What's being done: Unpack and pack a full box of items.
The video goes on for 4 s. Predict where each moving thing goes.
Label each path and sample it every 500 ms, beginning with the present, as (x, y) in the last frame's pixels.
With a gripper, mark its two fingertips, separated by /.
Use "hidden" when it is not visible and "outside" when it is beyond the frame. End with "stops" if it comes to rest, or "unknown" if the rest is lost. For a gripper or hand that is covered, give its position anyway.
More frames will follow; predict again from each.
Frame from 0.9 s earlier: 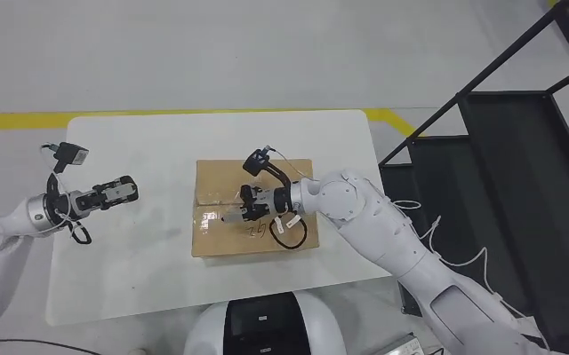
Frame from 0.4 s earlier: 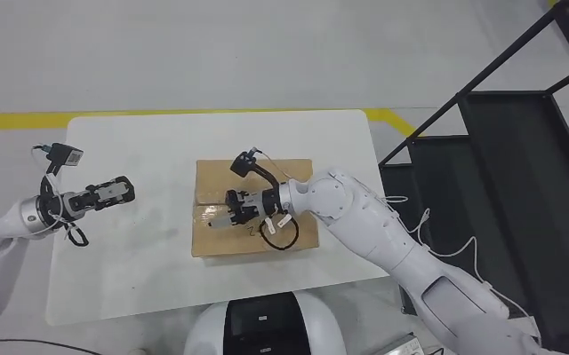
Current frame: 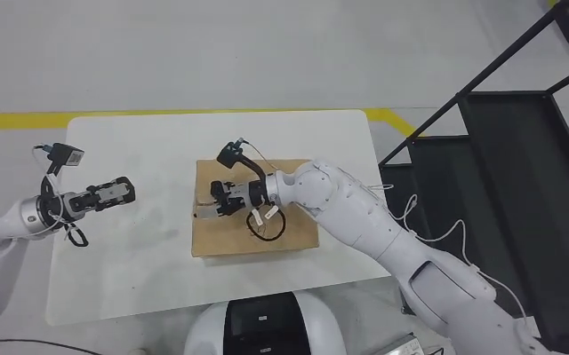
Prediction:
robot's left gripper: (138, 186)/(125, 189) (138, 187)/(126, 192) (138, 188)/(126, 193) (141, 181)/(127, 185) (142, 180)/(128, 183) (142, 180)/(128, 183) (142, 180)/(128, 183) (135, 165)/(97, 166) (124, 159)/(71, 158)
robot's right gripper: (196, 217)/(214, 191) (174, 218)/(191, 192) (179, 210)/(187, 182) (257, 184)/(262, 150) (278, 182)/(282, 149) stops

